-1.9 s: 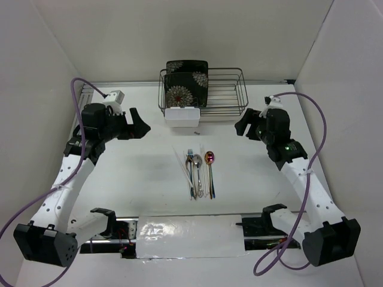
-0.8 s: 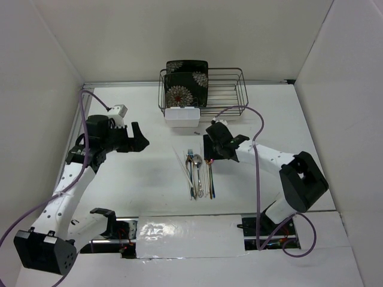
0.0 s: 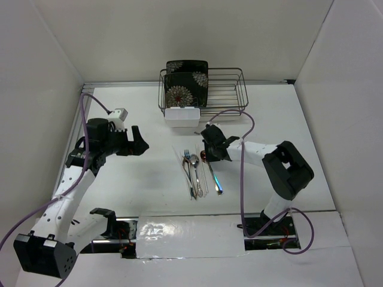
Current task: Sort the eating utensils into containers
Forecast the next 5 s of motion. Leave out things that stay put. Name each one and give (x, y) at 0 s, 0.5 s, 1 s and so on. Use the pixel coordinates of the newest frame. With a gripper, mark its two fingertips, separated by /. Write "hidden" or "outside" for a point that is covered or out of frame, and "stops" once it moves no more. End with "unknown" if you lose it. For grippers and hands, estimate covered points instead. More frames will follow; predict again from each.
iridescent spoon: (211, 169) (208, 169) (205, 165) (199, 161) (196, 164) (190, 148) (183, 132) (162, 98) (157, 99) (162, 105) (167, 112)
robot's left gripper: (130, 144)/(148, 145) (132, 145)/(149, 146) (149, 145)/(162, 148) (172, 143)/(180, 147) (180, 138)/(186, 143) (188, 147)/(188, 147) (173, 124)/(173, 124) (146, 81)/(146, 81) (144, 90)/(144, 90) (155, 92)/(155, 92) (161, 99)/(163, 101)
robot's right gripper: (208, 159)/(210, 159) (207, 156)/(207, 156) (205, 152)/(205, 152) (196, 148)/(196, 148) (191, 150)/(191, 150) (191, 149)/(191, 149) (191, 142)/(209, 139) (201, 139)/(220, 139) (203, 145)/(222, 145) (205, 151)/(224, 151) (204, 155)/(221, 155)

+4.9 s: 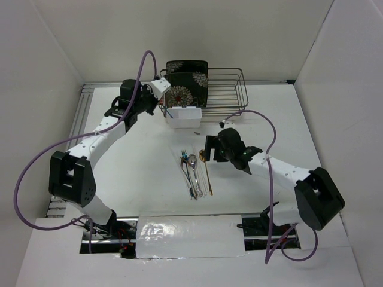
iridescent spoon: (167, 111) (168, 116) stops
gold spoon: (206, 170) (206, 170) (206, 170) (204, 169) (204, 170) (199, 161) (197, 163) stops
robot's left gripper: (160, 100)/(160, 100) (158, 94)/(171, 107) (125, 73)/(145, 83) (131, 95)/(147, 107) (145, 122)/(156, 131) (166, 139)/(173, 146) (181, 136)/(184, 143) (185, 142)/(186, 143) (185, 141)/(185, 142) (181, 137)/(181, 140) (183, 139)/(184, 143)
robot's right gripper: (204, 154)/(222, 154) (203, 157)/(219, 156) (202, 156)/(214, 154) (202, 152)/(207, 150) (203, 152)/(203, 152) (194, 142)/(194, 142) (184, 142)/(184, 142) (185, 142)/(185, 142) stops

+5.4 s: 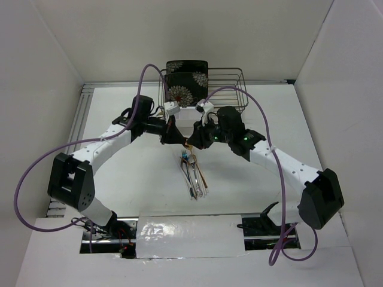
gold spoon: (196, 161) (190, 124) (164, 94) (161, 100) (165, 105) (169, 110) (169, 112) stops
silver spoon: (196, 174) (196, 174) (196, 174) (196, 174) (196, 174) (196, 174) (196, 174) (196, 174) (196, 174) (196, 174) (191, 164)
robot's left gripper: (185, 141)/(185, 141) (176, 107)/(176, 107) (149, 81)/(149, 81) (147, 87)/(147, 87) (153, 94)/(153, 94) (158, 99)/(159, 99) (150, 95)/(165, 107) (127, 68)/(146, 75) (127, 92)/(146, 98) (125, 101)/(144, 107) (132, 106)/(149, 114)
robot's right gripper: (187, 141)/(190, 138) (208, 119)/(227, 117) (212, 138)/(230, 138) (211, 143)/(229, 144) (204, 149)/(221, 148) (198, 152)/(214, 151) (190, 155)/(205, 154) (191, 156)/(200, 155) (191, 160)/(197, 159) (190, 170)/(195, 169) (193, 169)/(193, 169)

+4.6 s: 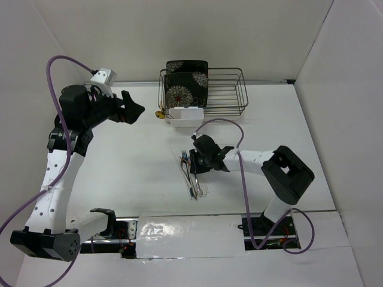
silver spoon: (196, 174) (190, 162) (182, 149) (181, 150) (181, 145) (181, 132) (172, 108) (169, 109) (171, 112) (171, 117) (170, 120)
robot's left gripper: (125, 101)/(144, 107) (135, 108)/(151, 117) (158, 122)/(165, 132) (171, 125)/(172, 135) (171, 137)/(171, 137) (171, 123)/(171, 123) (166, 96)/(166, 96) (165, 94)/(165, 94) (169, 99)/(169, 99) (166, 93)/(171, 96) (144, 76)/(154, 80)
robot's right gripper: (191, 171)/(195, 170) (193, 169)/(193, 169) (179, 148)/(179, 148) (174, 150)/(174, 150) (174, 149)/(174, 148) (180, 136)/(195, 123) (211, 126)/(232, 127) (210, 135)/(230, 137) (204, 140)/(224, 140) (196, 146)/(215, 144) (190, 163)/(201, 159)

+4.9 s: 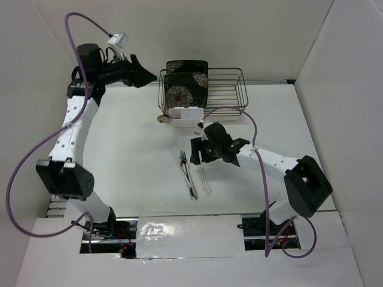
purple ornate fork: (187, 176) (187, 176) (188, 176) (190, 174) (191, 164) (192, 155) (193, 147) (195, 133) (198, 112) (194, 100) (187, 95)
gold ornate fork: (190, 176) (190, 176) (192, 175) (196, 171) (195, 161) (197, 154) (198, 147) (199, 132) (201, 109) (197, 99) (191, 94)
white chopstick: (181, 167) (181, 167) (176, 170) (168, 173) stops
robot's left gripper: (148, 73)/(157, 77) (134, 113)/(147, 116) (131, 126)/(145, 129) (143, 141)/(154, 145) (159, 143)/(167, 150) (167, 129)/(172, 141) (174, 123)/(175, 139) (168, 110)/(175, 125) (148, 94)/(162, 106) (130, 104)/(146, 109) (127, 104)/(143, 109)
robot's right gripper: (191, 160)/(203, 157) (186, 164)/(193, 162) (187, 166)/(190, 165) (191, 161)/(191, 161) (190, 147)/(190, 147) (187, 142)/(187, 142) (190, 136)/(190, 136) (199, 116)/(199, 116) (200, 97)/(200, 97) (197, 84)/(197, 84) (187, 74)/(187, 74)

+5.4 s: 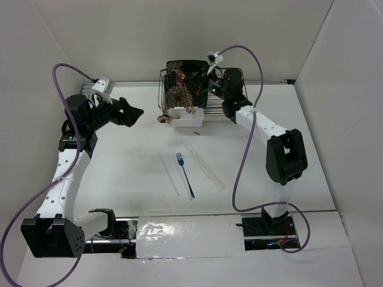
purple ornate fork: (183, 91) (181, 94) (179, 99) (178, 98) (180, 104) (182, 110) (181, 111) (181, 113) (180, 117) stops
gold ornate fork: (186, 90) (184, 93) (182, 98) (181, 97) (183, 103) (184, 110) (183, 111) (182, 113) stops
robot's left gripper: (127, 103)/(143, 110) (127, 108)/(143, 114) (126, 108)/(141, 115) (126, 107)/(142, 114) (127, 108)/(142, 115) (129, 108)/(143, 115) (130, 109)/(144, 116) (131, 120)/(144, 121) (143, 145)/(154, 143) (138, 149)/(150, 146) (136, 151)/(149, 148)
robot's right gripper: (184, 79)/(184, 79) (181, 82)/(181, 82) (179, 87)/(179, 87) (179, 85)/(179, 85) (181, 90)/(181, 90) (183, 100)/(186, 97) (196, 92)/(207, 88) (203, 142)/(214, 138) (189, 167)/(199, 163) (183, 172)/(189, 170) (183, 170)/(188, 168)

